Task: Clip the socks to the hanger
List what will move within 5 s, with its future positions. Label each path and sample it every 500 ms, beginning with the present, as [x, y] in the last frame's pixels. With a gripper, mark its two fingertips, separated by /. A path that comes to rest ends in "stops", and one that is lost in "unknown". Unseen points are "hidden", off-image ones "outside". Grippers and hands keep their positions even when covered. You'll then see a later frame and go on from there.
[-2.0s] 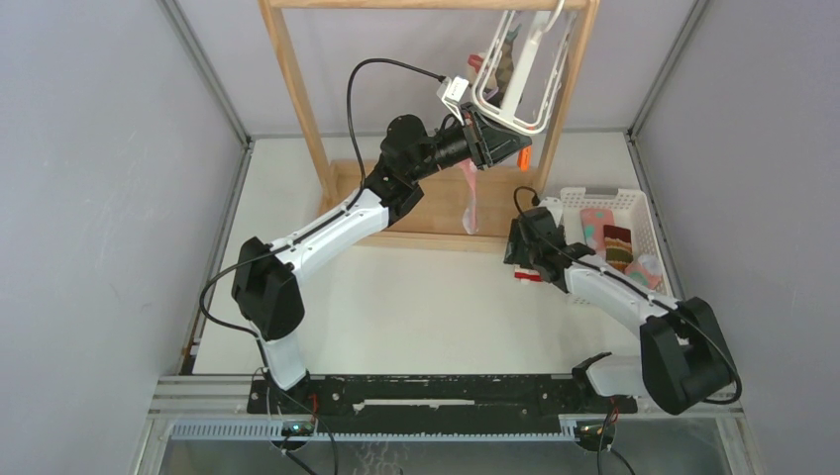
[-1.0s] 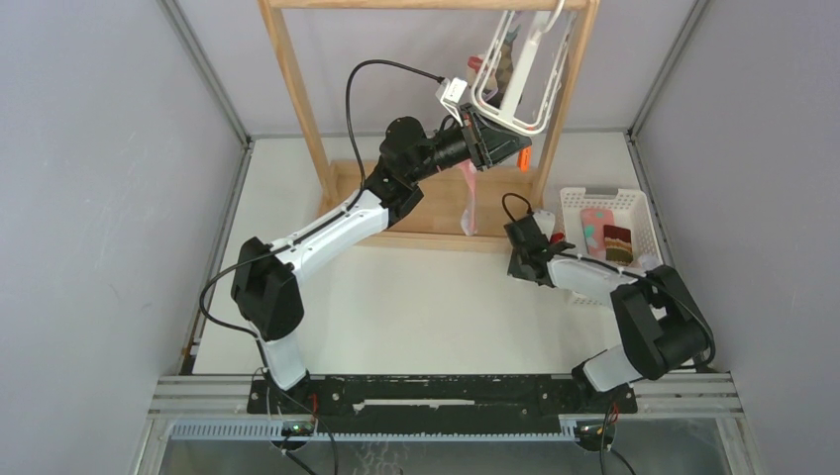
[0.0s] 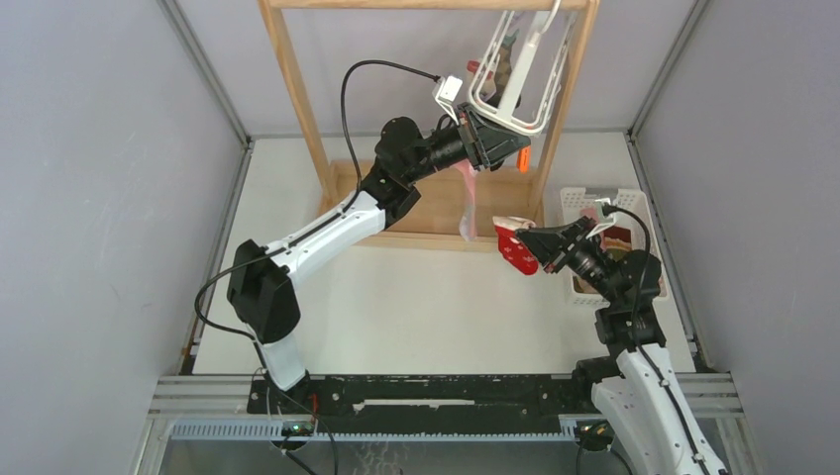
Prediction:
red sock with cream cuff: [516, 245] [516, 271] [503, 284] [501, 285] [503, 285] [503, 285] [510, 285] [536, 268] [546, 239] [547, 207] [542, 204]
right gripper: [516, 235]/[518, 230] [499, 272]/[501, 268] [485, 324]/[487, 319] [475, 308]/[481, 304] [466, 331]/[470, 323] [458, 327]/[464, 320] [481, 304]/[485, 298] [513, 261]/[517, 257] [528, 223]/[532, 219] [535, 189]/[540, 185] [531, 180]/[536, 177]

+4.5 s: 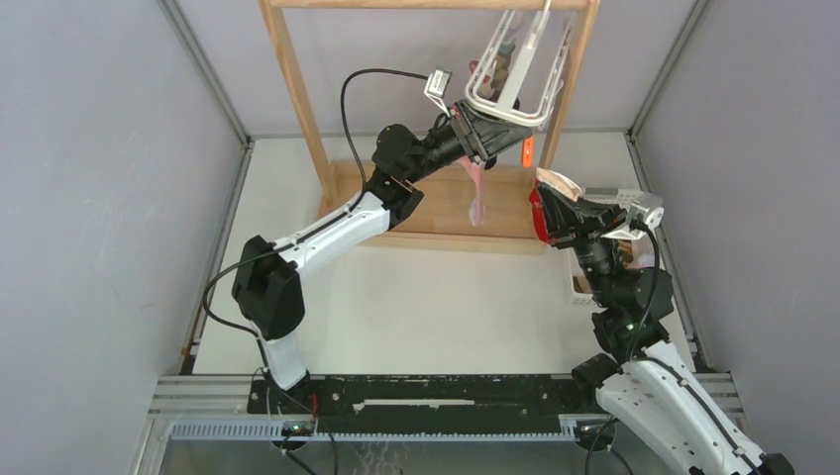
red sock with cream cuff: [547, 205] [542, 204] [537, 204] [539, 203] [537, 198] [532, 201] [533, 199] [534, 198] [529, 196] [535, 186] [528, 180]
right gripper: [535, 186]/[541, 182] [530, 180]/[535, 176] [525, 173]/[530, 171] [522, 171]/[528, 168] [513, 169]/[519, 165] [504, 168]/[510, 164] [505, 166]/[511, 163] [506, 164]/[512, 161] [505, 166]/[513, 161] [508, 179]/[546, 173] [532, 204]/[559, 198]

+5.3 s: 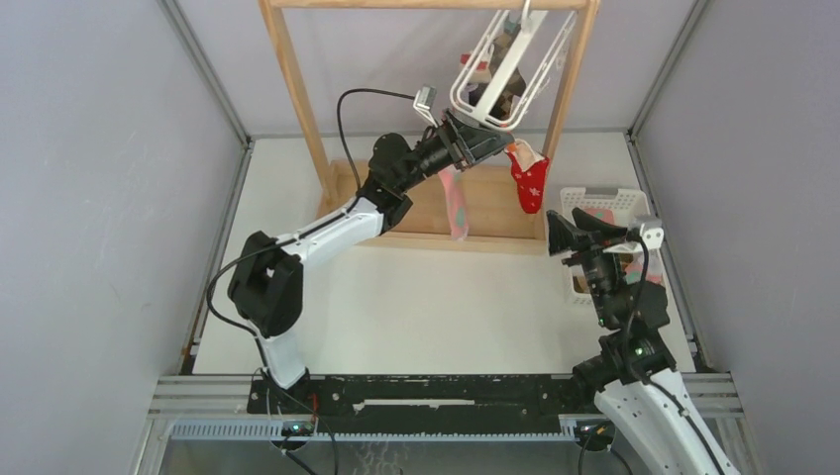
red sock with cream cuff: [528, 175] [522, 175] [516, 175] [511, 176] [505, 176] [500, 177] [494, 177] [489, 178] [483, 178] [477, 178] [472, 179]
white clip hanger: [513, 58] [508, 58] [503, 59] [498, 59] [493, 59] [488, 60] [483, 60] [478, 61] [473, 61] [468, 62] [463, 62]
pink patterned sock: [453, 193] [450, 192] [446, 191] [443, 190] [440, 189] [437, 188] [434, 187] [430, 186] [427, 185] stops
left gripper: [513, 140]/[507, 133] [506, 144]/[497, 135] [498, 147]/[486, 138] [491, 150]/[476, 141] [484, 153]/[466, 143] [476, 156]/[456, 146] [469, 160]/[446, 149] [461, 163]/[436, 151] [454, 166]/[426, 154] [447, 169]/[416, 157] [439, 173]/[406, 159]
right gripper: [547, 211]/[575, 209] [541, 205]/[567, 202] [535, 199]/[560, 196] [528, 193]/[552, 189] [522, 186]/[544, 182] [516, 180]/[537, 176] [509, 174]/[529, 169] [503, 168]/[522, 163] [497, 162]/[514, 156] [490, 155]/[506, 150] [484, 149]/[499, 143]

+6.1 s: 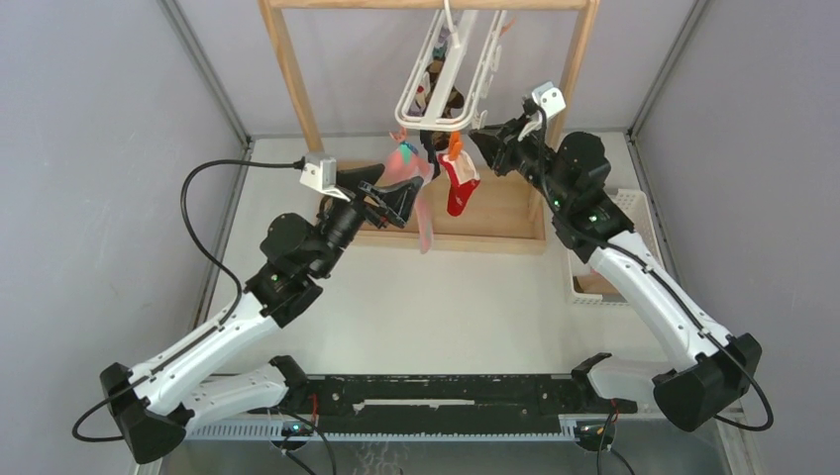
red sock with cream cuff: [459, 180] [438, 179] [417, 177] stops
pink patterned sock: [413, 181] [399, 167] [384, 153] [383, 153] [384, 156] [385, 158] [386, 161] [387, 164] [388, 166] stops
left gripper: [423, 180]/[383, 165] [440, 176]/[402, 160] [458, 171]/[421, 154] [461, 168]/[425, 152] [461, 165]/[427, 150] [461, 163]/[428, 148] [461, 160]/[430, 146] [461, 157]/[431, 144] [461, 154]/[433, 142] stops
right gripper: [470, 135]/[482, 129] [454, 138]/[465, 132] [438, 141]/[449, 135] [437, 142]/[447, 136] [438, 143]/[448, 136] [439, 144]/[449, 137] stops

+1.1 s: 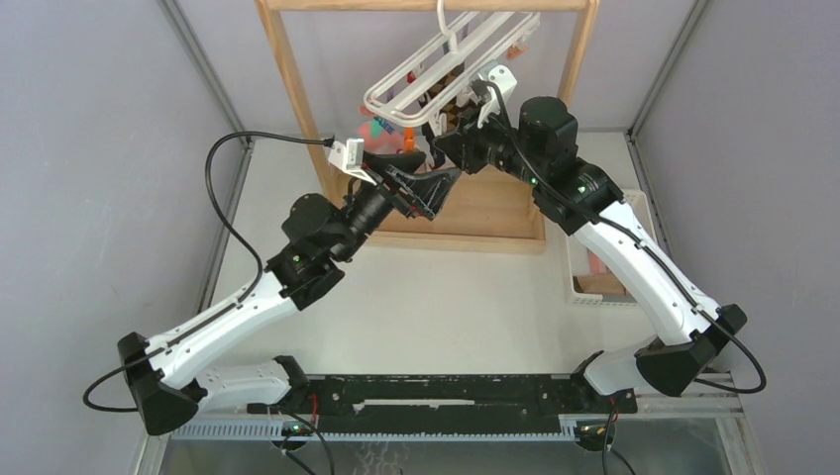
white clip hanger: [450, 63] [452, 63] [454, 64] [457, 65] [459, 65] [461, 66] [463, 66] [465, 67] stops
pink patterned sock: [382, 151] [383, 154] [384, 156] [385, 159] [386, 161] [387, 164] [388, 167] [389, 169] [390, 172] stops
left gripper: [461, 171]/[424, 154] [461, 168]/[425, 152] [461, 165]/[427, 150] [461, 162]/[429, 148] [461, 159]/[430, 146] [461, 157]/[432, 144] [461, 154]/[433, 142] [461, 151]/[435, 140] [461, 148]/[436, 138] stops

